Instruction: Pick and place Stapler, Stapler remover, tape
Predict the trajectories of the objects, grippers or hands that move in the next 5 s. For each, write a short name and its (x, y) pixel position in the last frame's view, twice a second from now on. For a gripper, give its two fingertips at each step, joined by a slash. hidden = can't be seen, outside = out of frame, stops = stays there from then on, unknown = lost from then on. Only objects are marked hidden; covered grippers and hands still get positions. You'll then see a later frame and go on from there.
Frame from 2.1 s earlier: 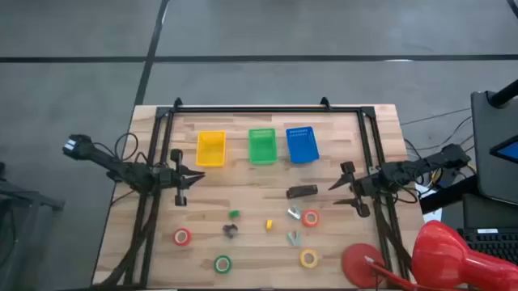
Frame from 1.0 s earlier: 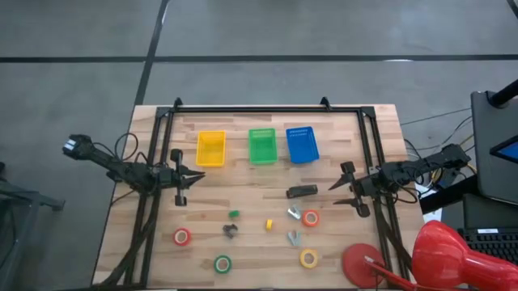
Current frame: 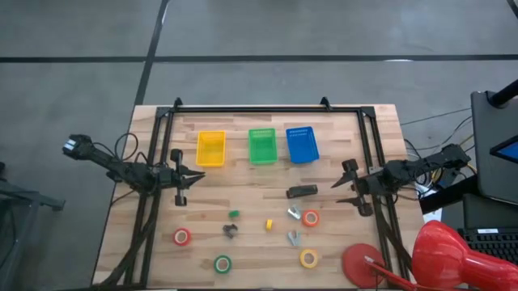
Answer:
black stapler: (302, 192) (302, 192) (302, 192) (302, 192) (302, 192) (302, 192) (302, 192) (302, 192) (302, 191) (301, 183) (299, 168)
robot's right gripper: (336, 202)/(331, 189) (348, 195)/(341, 182) (346, 182)/(342, 169) (320, 186)/(319, 175) (314, 189)/(314, 177) (307, 192)/(307, 182) (307, 195)/(306, 181) (303, 196)/(302, 185) (302, 194)/(301, 187) (301, 192)/(301, 186) (298, 168)/(300, 162)

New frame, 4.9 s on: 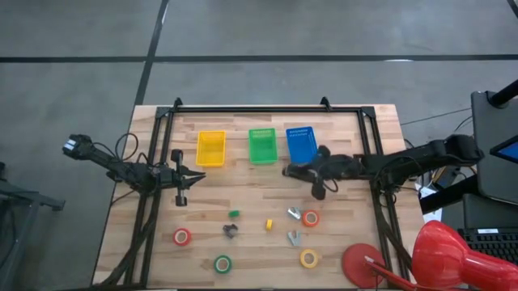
black stapler: (299, 173) (300, 149) (303, 138) (303, 140) (302, 145) stops
orange tape roll: (310, 217) (310, 217) (310, 217) (310, 217) (310, 217) (310, 217) (310, 217) (310, 217) (312, 218) (294, 201) (274, 159)
robot's right gripper: (299, 175)/(300, 169) (301, 146)/(306, 141) (302, 141)/(307, 137) (299, 142)/(304, 139) (299, 143)/(305, 138) (292, 179)/(292, 172) (308, 213)/(307, 205) (311, 216)/(310, 209) (310, 214)/(310, 210) (295, 200)/(294, 198) (272, 152)/(272, 150)

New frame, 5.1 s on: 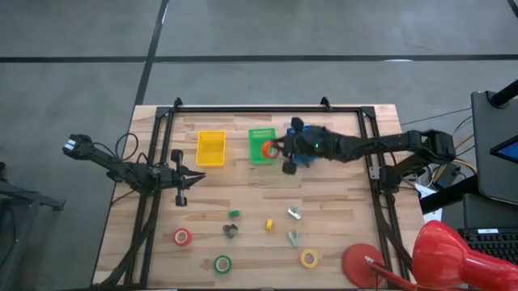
orange tape roll: (270, 150) (265, 134) (263, 133) (262, 137) (262, 141) stops
yellow tape roll: (308, 258) (308, 258) (308, 258) (308, 258) (308, 258) (308, 258) (308, 258) (308, 258) (308, 258) (308, 257) (302, 246)
robot's right gripper: (270, 145)/(271, 142) (263, 128)/(264, 126) (262, 132)/(263, 130) (264, 135)/(265, 132) (264, 135)/(267, 128) (278, 159)/(280, 150) (304, 205)/(304, 196) (309, 238)/(307, 228) (307, 256)/(306, 247) (308, 254)/(307, 246) (303, 241)/(303, 240)

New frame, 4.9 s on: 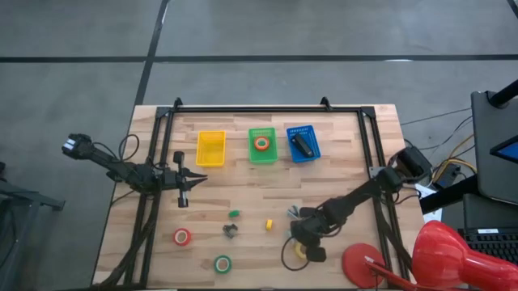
yellow tape roll: (303, 250) (294, 230) (268, 177) (261, 136) stops
robot's right gripper: (304, 243)/(303, 242) (302, 233)/(302, 232) (269, 173)/(269, 171) (264, 132)/(264, 130) (265, 132)/(266, 131) (265, 134)/(266, 133) (265, 137)/(265, 136) (265, 137)/(266, 136) (267, 140)/(270, 134) (272, 158)/(275, 151) (283, 192)/(285, 185)

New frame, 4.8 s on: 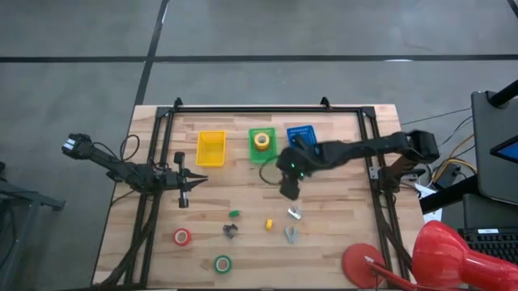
robot's left gripper: (208, 178)/(208, 180) (208, 178)/(208, 180) (208, 178)/(208, 180) (208, 178)/(208, 180) (208, 179)/(208, 180) (208, 179)/(208, 180) (208, 179)/(208, 180) (207, 176)/(207, 178) (205, 178)/(205, 179) (240, 215)/(241, 218) (239, 257)/(244, 267)
robot's right gripper: (280, 182)/(283, 175) (282, 199)/(283, 193) (275, 198)/(275, 195) (278, 188)/(278, 188) (297, 184)/(297, 184) (311, 181)/(311, 181) (316, 196)/(316, 196) (312, 206)/(311, 204) stops

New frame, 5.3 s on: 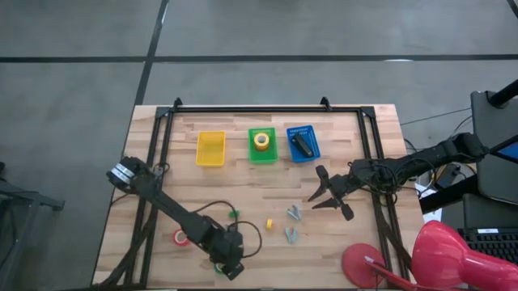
green tape roll: (223, 264) (223, 264) hidden hidden (270, 235) (286, 223) (291, 219) (291, 217) (292, 215) (290, 210) (287, 204)
robot's left gripper: (225, 263)/(232, 272) (224, 264)/(232, 273) (224, 265)/(229, 272) (234, 258)/(236, 261) (272, 242)/(273, 244) (292, 227)/(292, 231) (293, 223)/(293, 227) (293, 220)/(293, 224) (293, 220)/(293, 224) (291, 217)/(292, 223) (279, 207)/(281, 214)
robot's right gripper: (311, 208)/(308, 202) (311, 207)/(309, 202) (311, 207)/(309, 202) (311, 207)/(309, 203) (310, 206)/(308, 203) (301, 207)/(297, 198) (295, 209)/(290, 198) (290, 213)/(285, 202) (288, 211)/(286, 204) (287, 207)/(286, 205) (282, 193)/(282, 191)

